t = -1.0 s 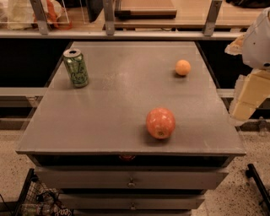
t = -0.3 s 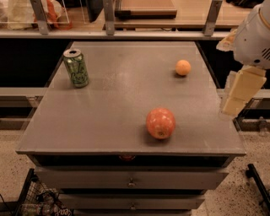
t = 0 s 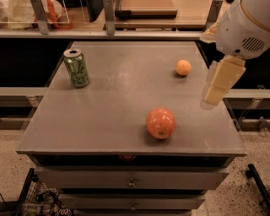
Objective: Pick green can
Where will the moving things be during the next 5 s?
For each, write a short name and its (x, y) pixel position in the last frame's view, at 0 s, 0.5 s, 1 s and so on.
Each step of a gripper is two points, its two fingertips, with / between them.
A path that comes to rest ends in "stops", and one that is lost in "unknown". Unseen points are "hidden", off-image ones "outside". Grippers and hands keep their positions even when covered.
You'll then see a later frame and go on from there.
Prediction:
robot gripper with yellow fingers: (206, 106)/(201, 39) (189, 98)/(184, 31) (175, 88)/(173, 26) (162, 78)/(166, 22) (145, 70)/(157, 23) (129, 69)/(145, 25) (128, 69)/(144, 25) (112, 70)/(130, 29) (100, 70)/(120, 32) (89, 73)/(107, 34) (81, 75)/(98, 36)

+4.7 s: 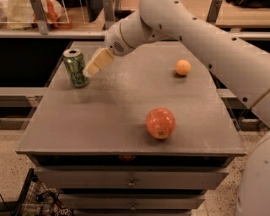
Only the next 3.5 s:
green soda can: (76, 68) (76, 68) (76, 68) (76, 68) (76, 68) (77, 67) (80, 60) (81, 54)
robot gripper with yellow fingers: (86, 74)/(103, 35) (78, 76)/(96, 37) (71, 78)/(88, 38) (67, 76)/(80, 43) (65, 70)/(74, 49) (66, 68)/(75, 48) (69, 62)/(77, 40) (70, 56)/(79, 33)

